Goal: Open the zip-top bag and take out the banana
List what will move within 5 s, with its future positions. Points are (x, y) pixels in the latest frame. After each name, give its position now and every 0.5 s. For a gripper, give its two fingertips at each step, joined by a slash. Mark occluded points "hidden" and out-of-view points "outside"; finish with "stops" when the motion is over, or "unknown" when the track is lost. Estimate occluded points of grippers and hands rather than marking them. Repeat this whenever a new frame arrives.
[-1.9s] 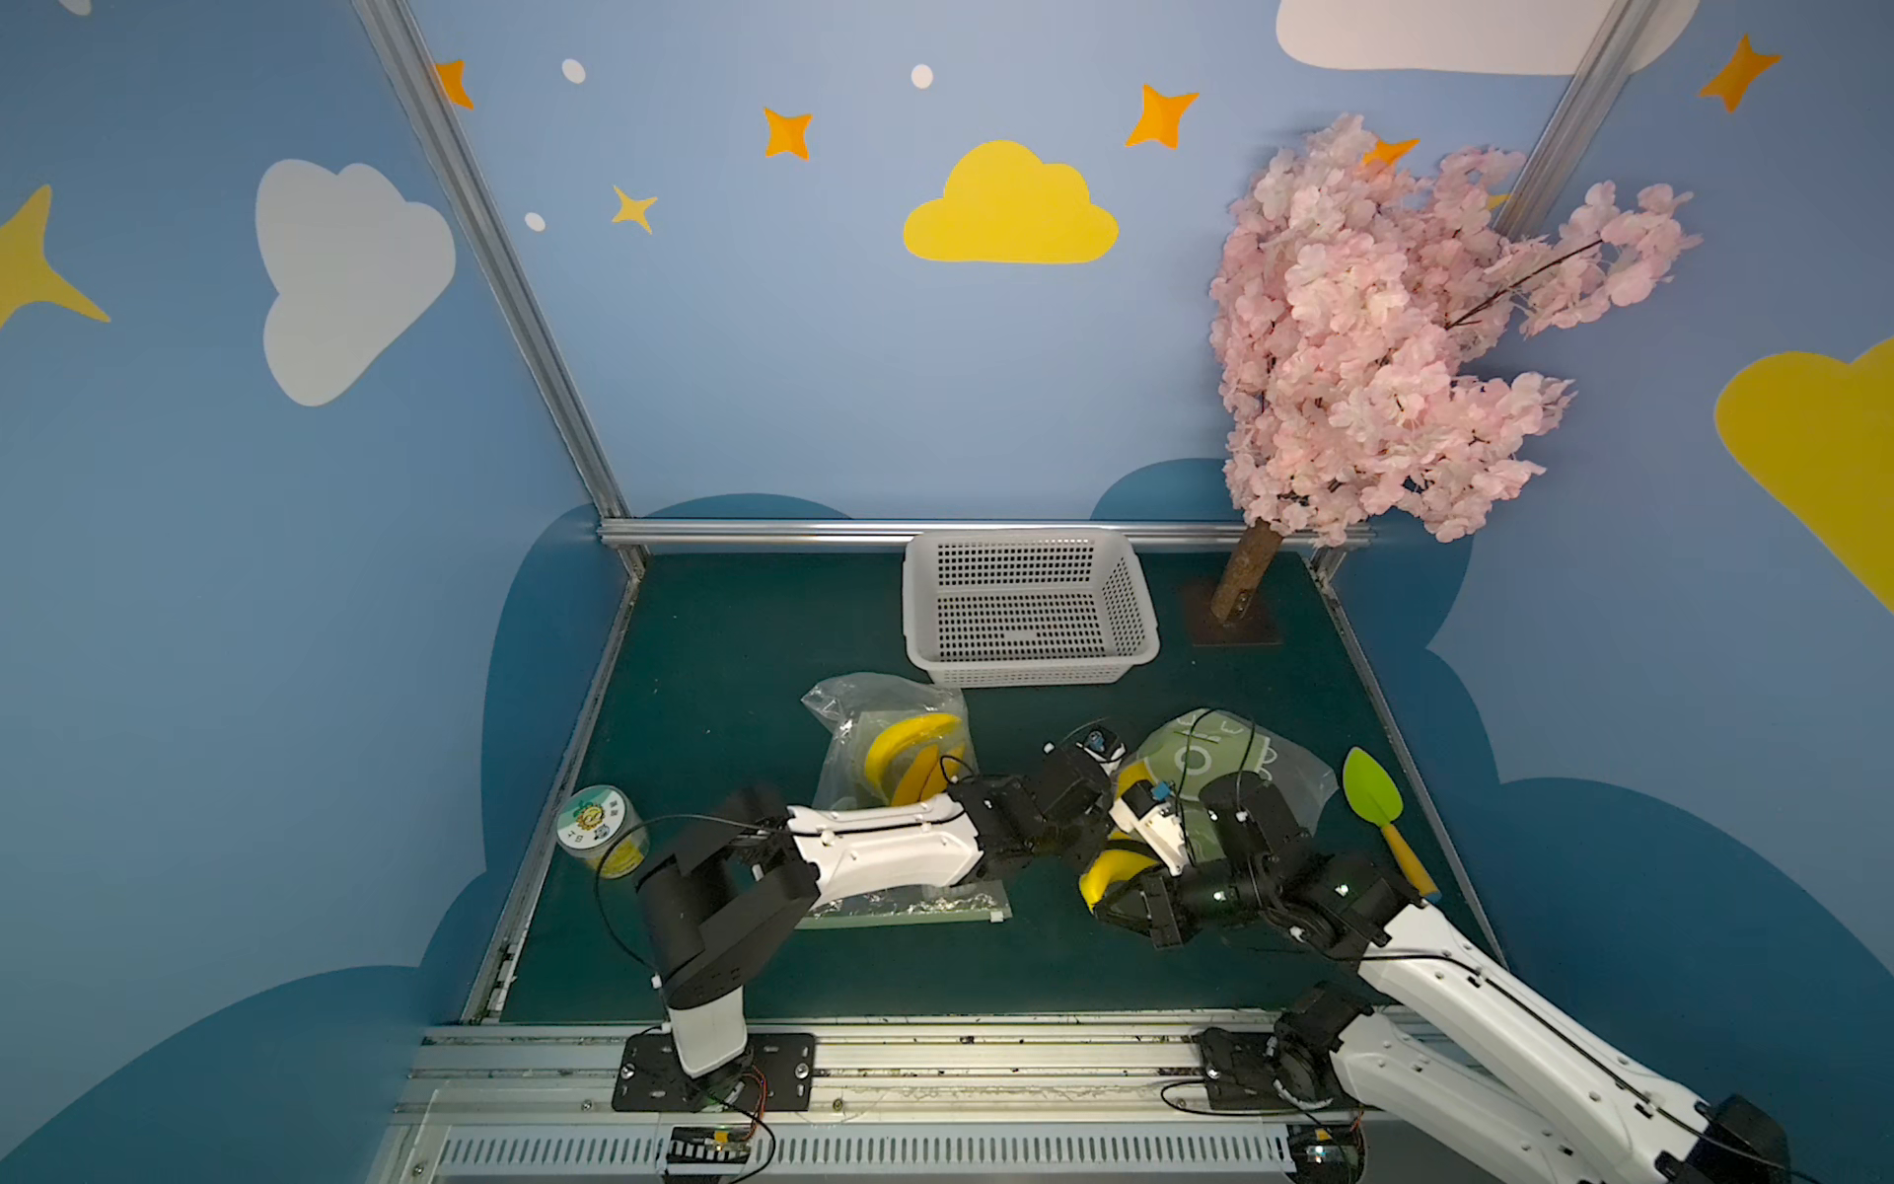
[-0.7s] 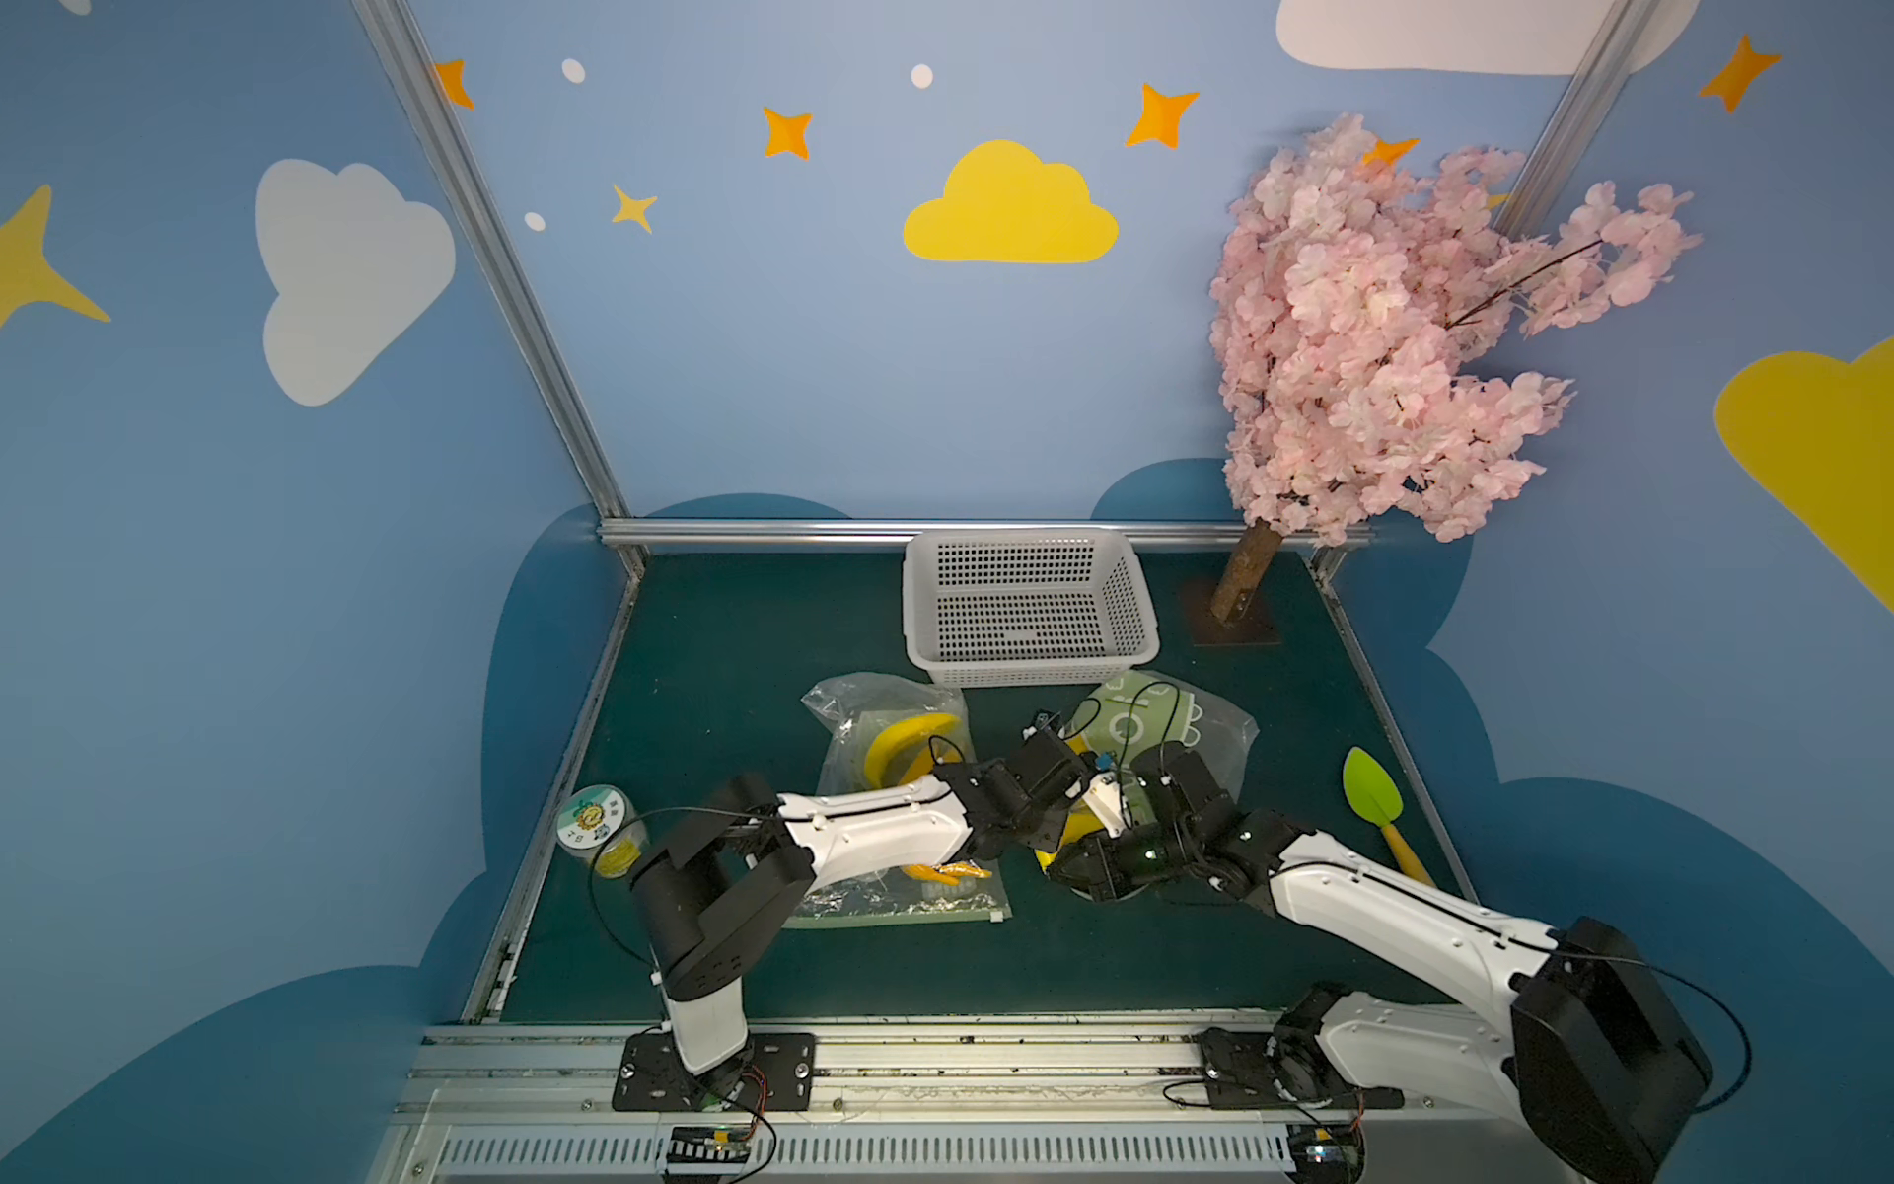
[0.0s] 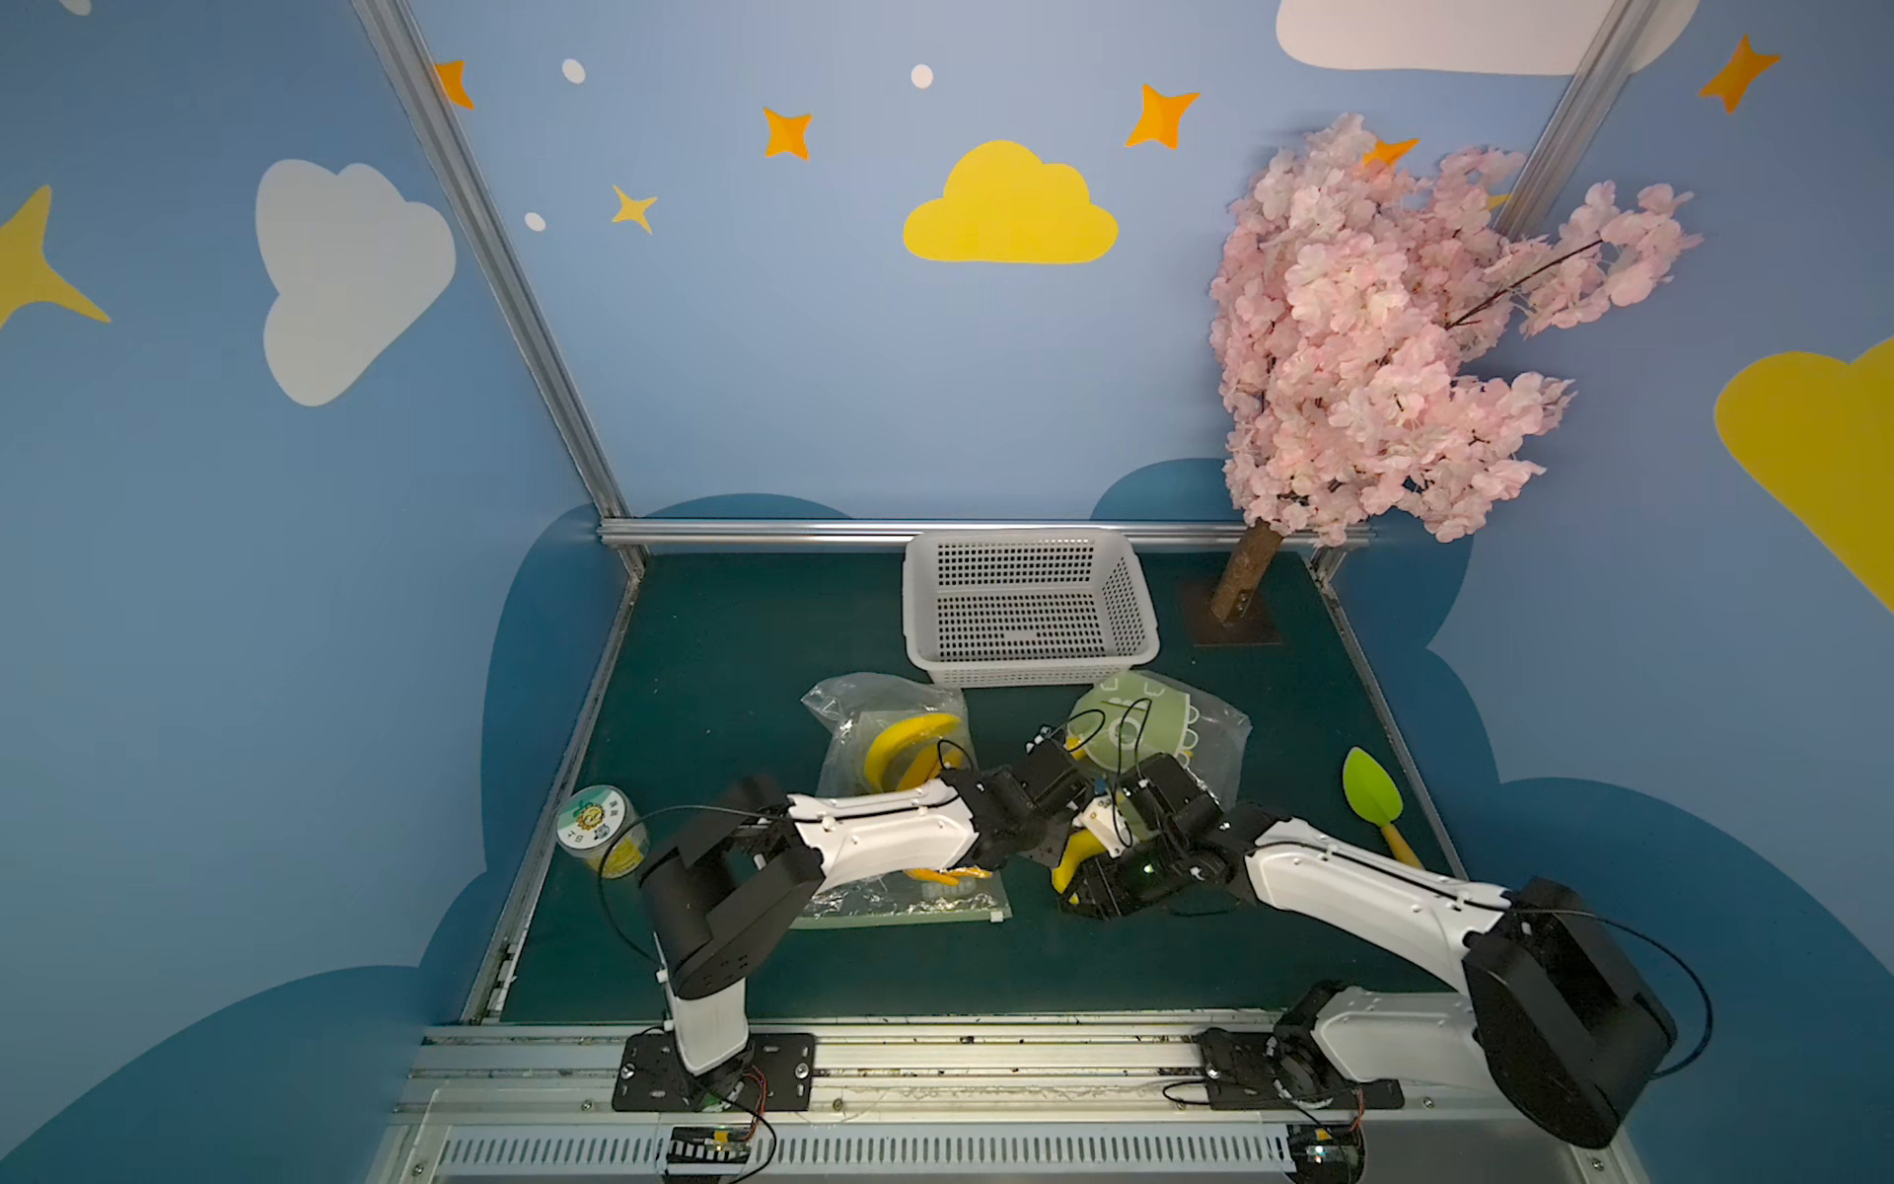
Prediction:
yellow banana: (1077, 858) (1084, 866) (1090, 874) (1089, 879) (1092, 866) (1116, 806) (1102, 674) (1068, 624) (1046, 612) (1033, 615) (1021, 619)
robot's right gripper: (1062, 907)/(1078, 900) (1074, 921)/(1111, 911) (1078, 904)/(1122, 897) (1089, 900)/(1103, 897) (1076, 943)/(1087, 939) (1132, 940)/(1138, 935) (1081, 699)/(1092, 700) (1042, 616)/(1052, 618) (1046, 640)/(1075, 644) (1097, 848)/(1125, 842) (1129, 884)/(1155, 885)

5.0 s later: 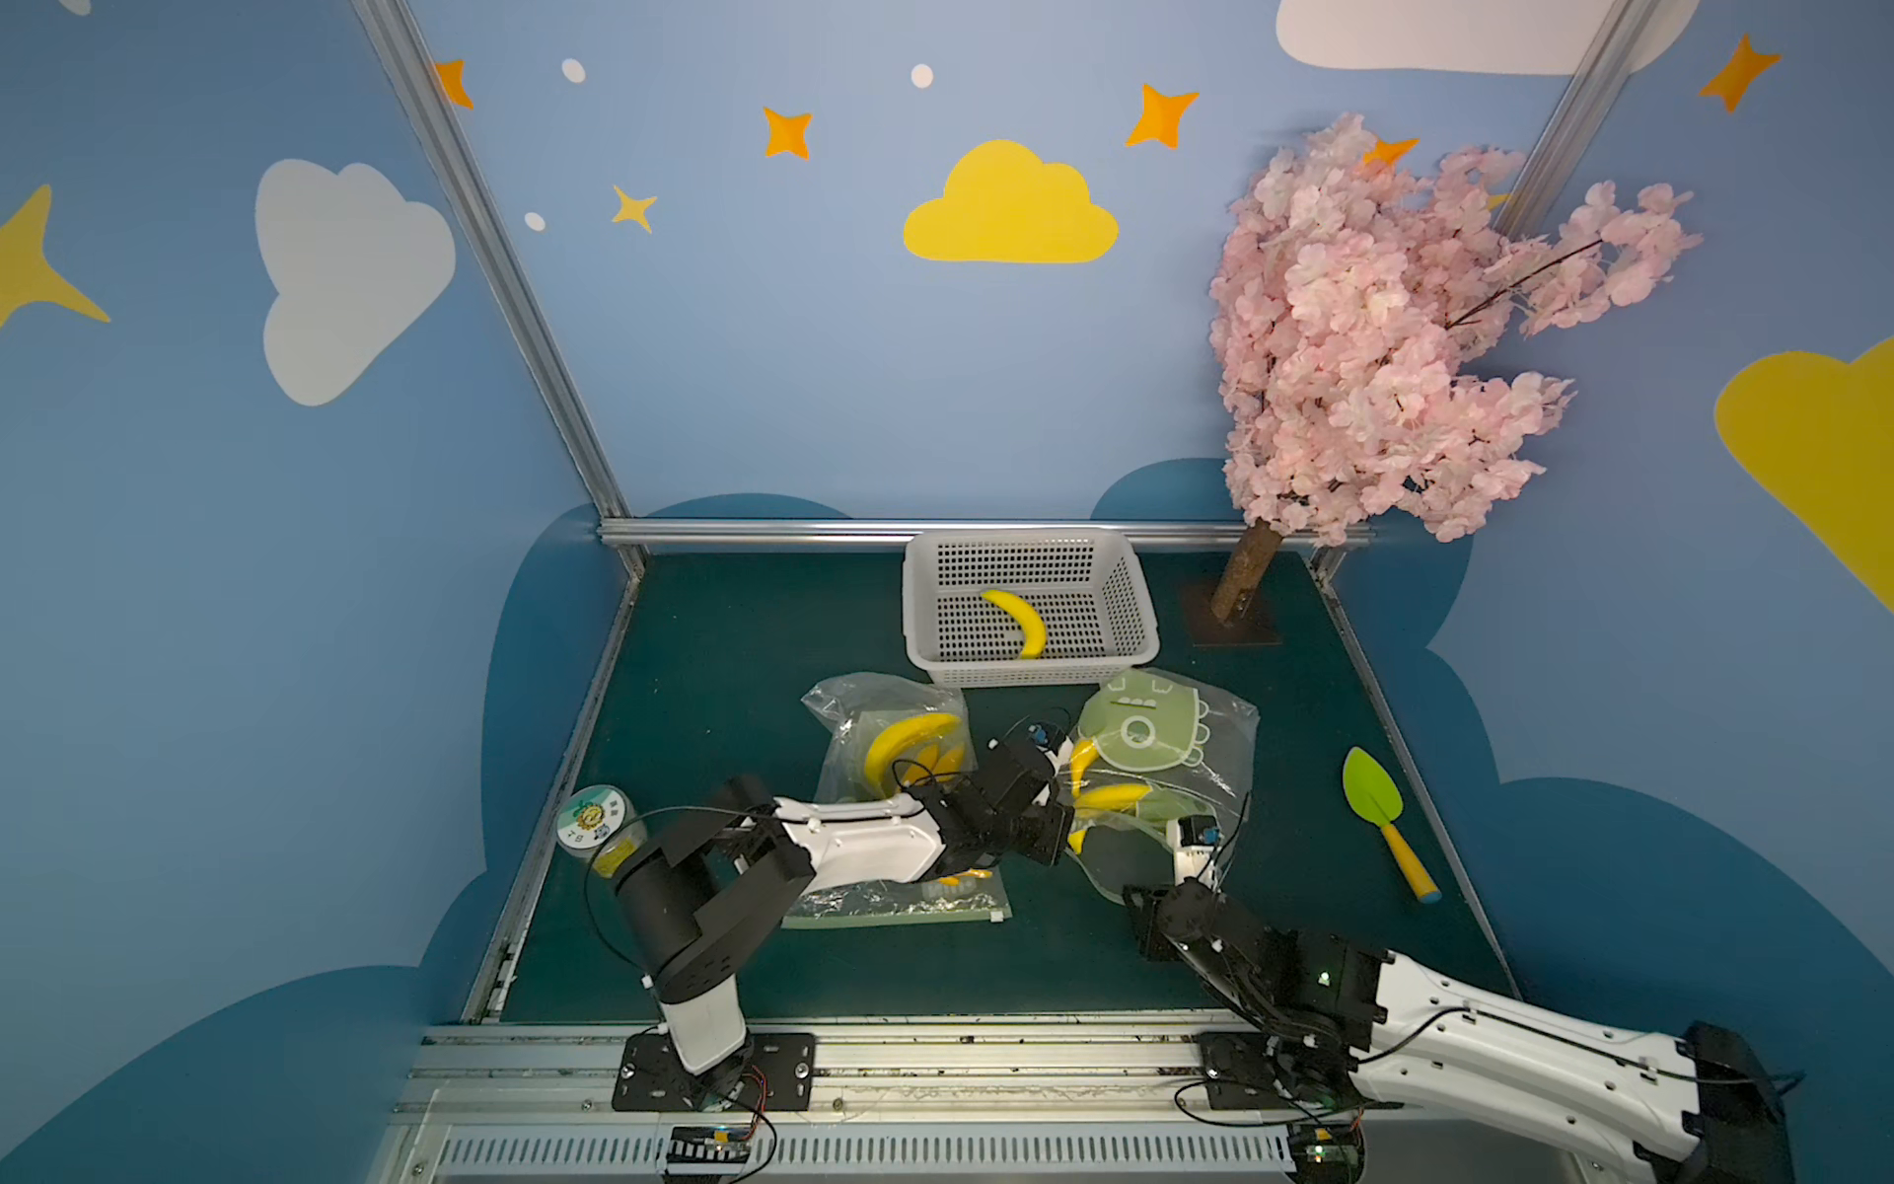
yellow banana: (1104, 802) (1104, 803) (1104, 805) (1104, 811) (1101, 811) (1106, 803) hidden hidden hidden (1082, 838) (1071, 742)
robot's right gripper: (1129, 886)/(1155, 887) (1093, 860)/(1124, 862) (1084, 853)/(1120, 856) (1088, 844)/(1121, 849) (1077, 852)/(1111, 856) (1071, 842)/(1088, 843) (1072, 855)/(1086, 856) (1080, 906)/(1093, 905) (1059, 941)/(1069, 937) (1104, 902)/(1111, 896) (1076, 680)/(1087, 680)

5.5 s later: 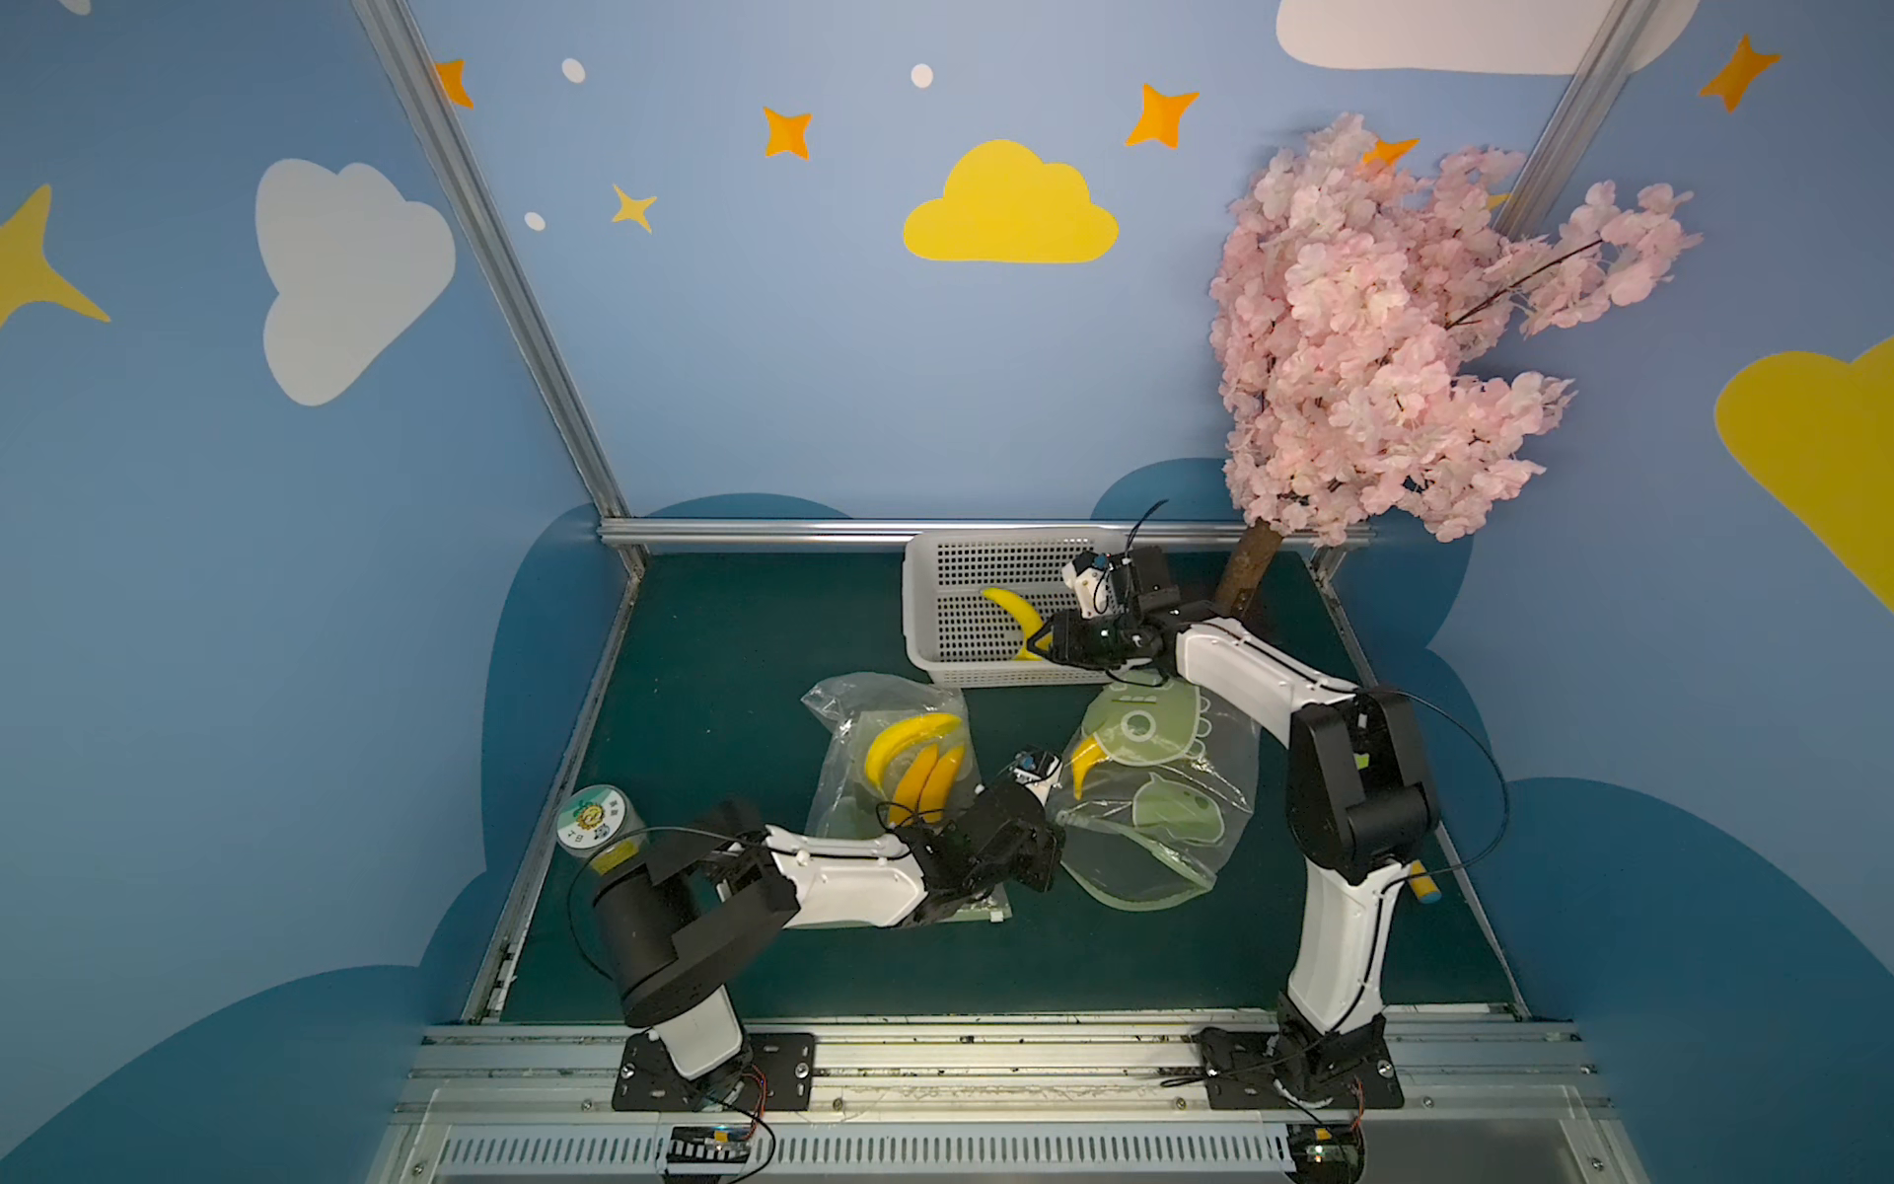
robot's left gripper: (1058, 830)/(1059, 830) (1062, 829)/(1062, 829) (1080, 810)/(1080, 810) (1090, 818)/(1090, 818) (1092, 831)/(1092, 832) (1076, 847)/(1076, 847) (1014, 840)/(1081, 864) (1013, 731)/(1054, 740) (1043, 749)/(1073, 752) (1070, 751)/(1072, 751) (1065, 769)/(1065, 769)
robot's right gripper: (1028, 645)/(1048, 649) (1085, 711)/(1116, 701) (1100, 887)/(1127, 875) (1118, 851)/(1149, 848) (1102, 837)/(1136, 834) (1082, 822)/(1123, 818) (1070, 823)/(1108, 818) (1077, 826)/(1115, 821) stops

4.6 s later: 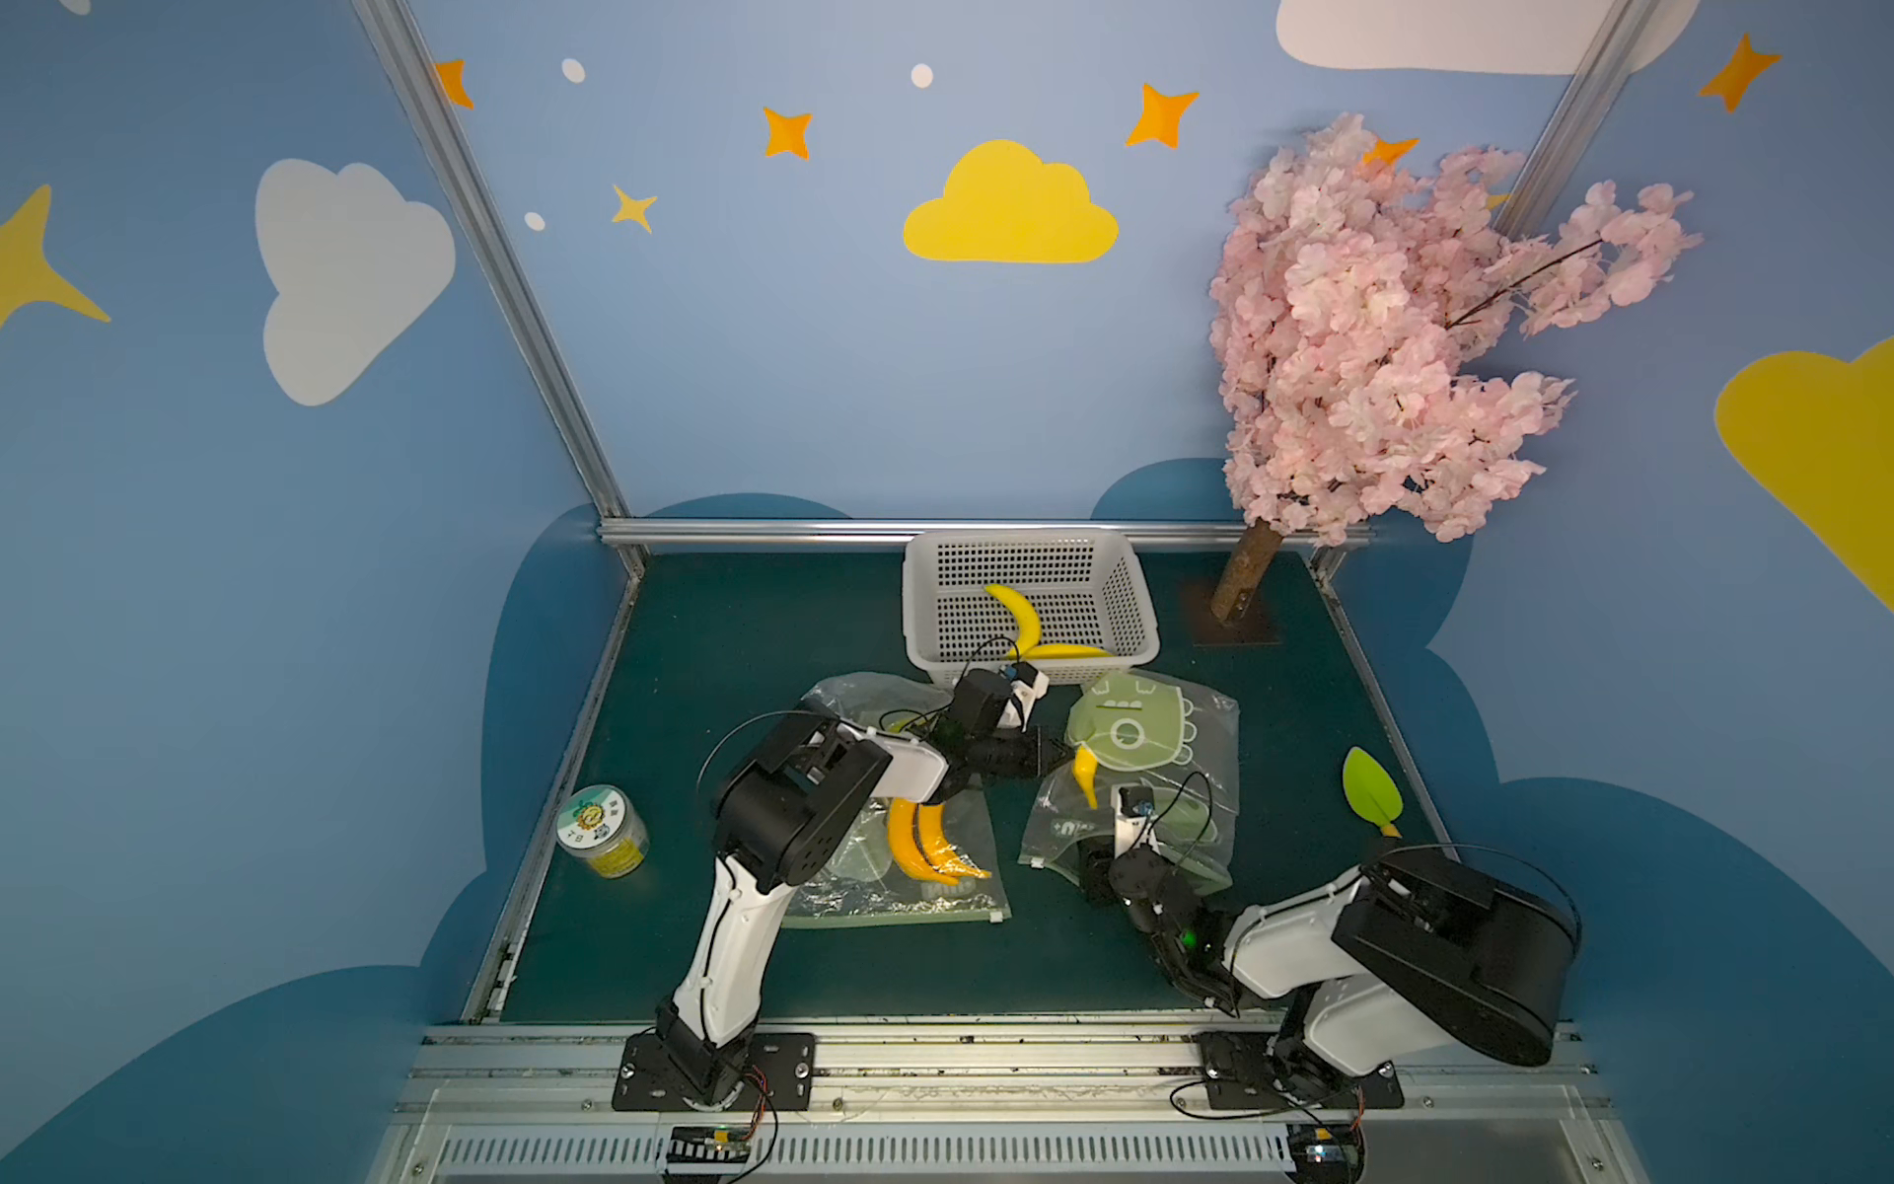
robot's right gripper: (1081, 830)/(1120, 825) (1086, 818)/(1129, 811) (1078, 807)/(1108, 798) (1081, 801)/(1089, 798) (1087, 810)/(1112, 802) (1096, 804)/(1111, 800) (1089, 795)/(1104, 791) (1087, 782)/(1093, 781) stops

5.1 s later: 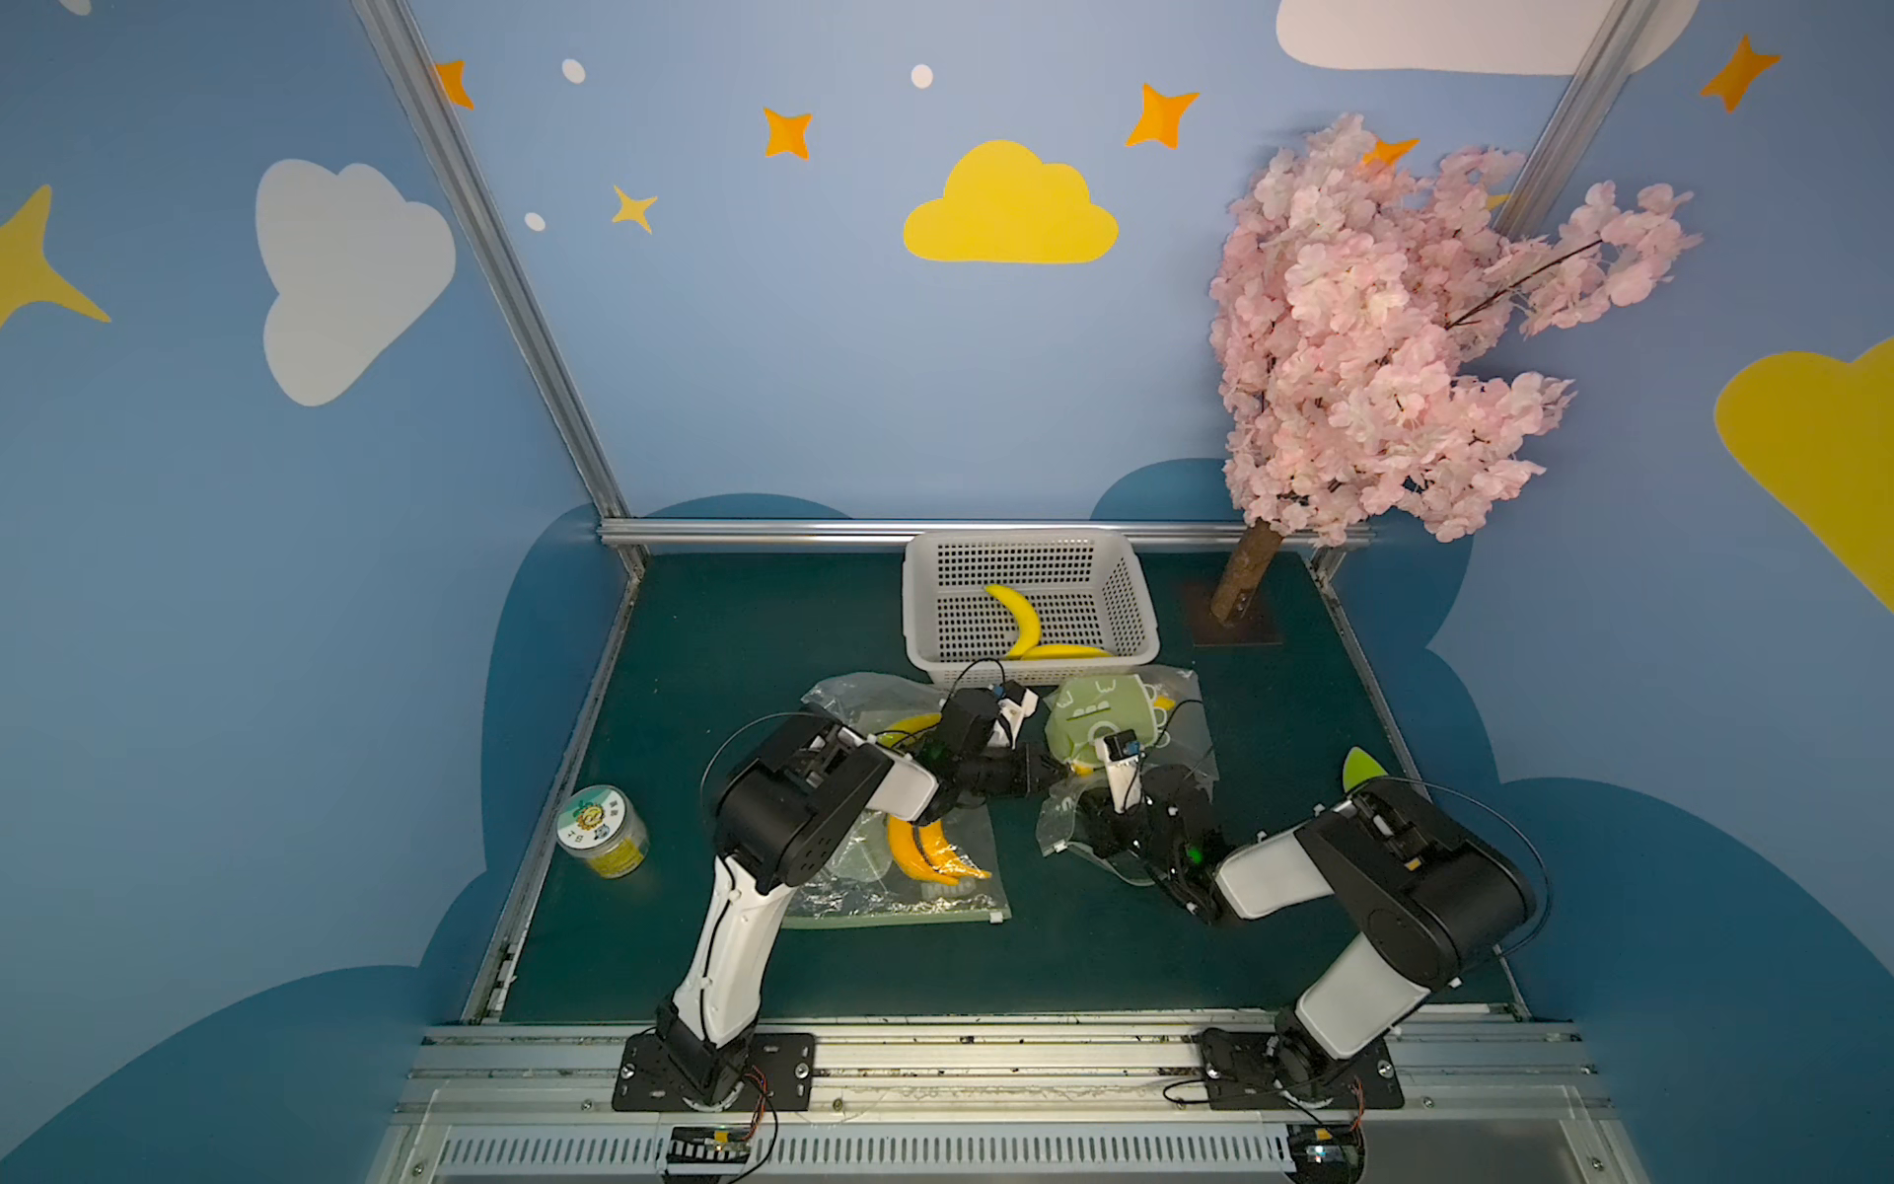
robot's left gripper: (1064, 770)/(1064, 770) (1064, 769)/(1065, 769) (1064, 769)/(1064, 769) (1057, 763)/(1058, 763) (1046, 753)/(1047, 753) (1050, 754)/(1050, 753) (1028, 755)/(1064, 762) (1063, 811)/(1088, 842) (1071, 813)/(1080, 823) (1085, 818)/(1086, 819) (1099, 814)/(1099, 815)
robot's right gripper: (1079, 796)/(1083, 794) (1078, 789)/(1080, 789) (1077, 783)/(1077, 783) (1070, 828)/(1070, 828) (1090, 882)/(1090, 882) (1100, 864)/(1116, 861) (1089, 826)/(1109, 825) (1094, 819)/(1116, 817) (1099, 819)/(1121, 818) (1104, 837)/(1131, 835) (1077, 831)/(1115, 824)

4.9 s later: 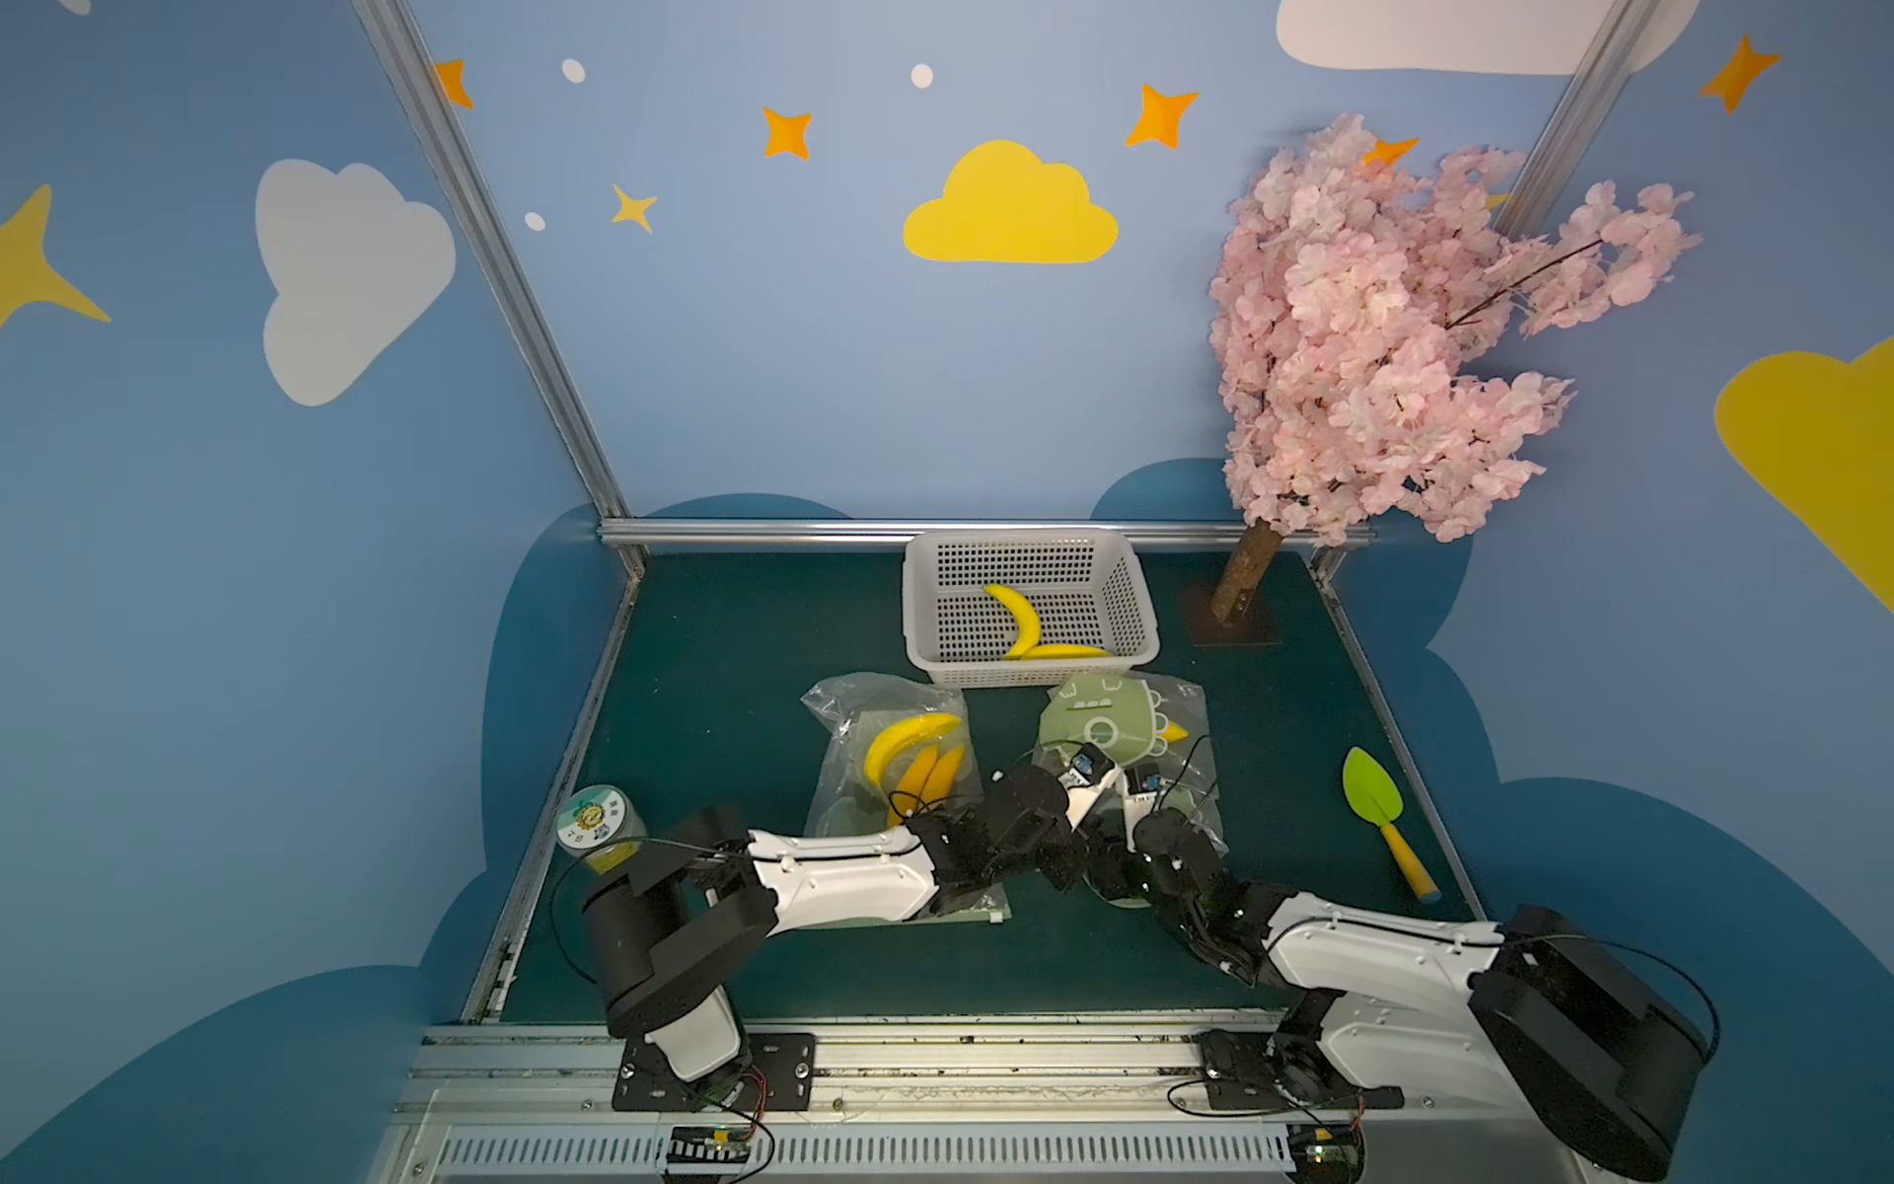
robot's left gripper: (1099, 819)/(1099, 820) (1119, 815)/(1119, 815) (1138, 853)/(1173, 888) (1000, 736)/(1048, 755) (1018, 747)/(1055, 752) (1048, 747)/(1068, 746) (1076, 737)/(1076, 737) (1100, 737)/(1100, 737) (1095, 757)/(1095, 758) stops
robot's right gripper: (1082, 832)/(1119, 827) (1080, 822)/(1122, 814) (1104, 846)/(1146, 836) (1117, 856)/(1154, 846) (1113, 871)/(1150, 861) (1114, 874)/(1152, 864) (1111, 864)/(1151, 853) (1089, 847)/(1130, 829) (1104, 826)/(1147, 810) (1096, 832)/(1133, 819) (1082, 818)/(1113, 808)

